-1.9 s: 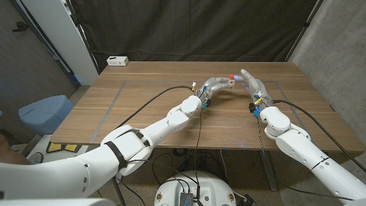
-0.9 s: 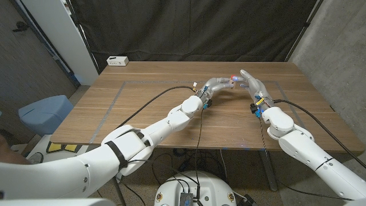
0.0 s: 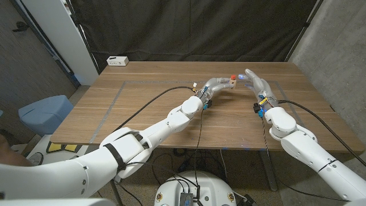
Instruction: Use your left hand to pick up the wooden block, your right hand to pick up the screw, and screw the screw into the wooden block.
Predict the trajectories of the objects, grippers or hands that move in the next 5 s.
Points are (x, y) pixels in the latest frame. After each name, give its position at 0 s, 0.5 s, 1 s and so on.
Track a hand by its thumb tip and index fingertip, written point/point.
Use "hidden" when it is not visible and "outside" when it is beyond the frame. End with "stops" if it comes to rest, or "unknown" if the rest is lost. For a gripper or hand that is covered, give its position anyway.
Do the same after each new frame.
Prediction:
right hand: (245, 85)/(238, 76) (245, 84)/(239, 75) (244, 84)/(238, 75) (244, 84)/(237, 75) (242, 83)/(236, 74) (241, 83)/(235, 74) (241, 84)/(235, 75) (241, 84)/(235, 76) (242, 84)/(235, 77) (240, 85)/(233, 78) (239, 86)/(232, 79)

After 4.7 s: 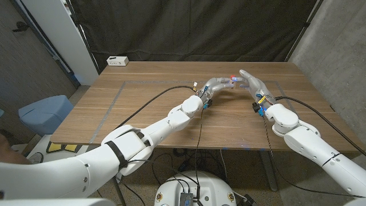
right hand: (240, 86)/(232, 79) (239, 86)/(232, 80) (242, 86)/(236, 79) (244, 85)/(238, 78) (245, 84)/(239, 75) (244, 83)/(238, 74) (242, 83)/(236, 74) stops

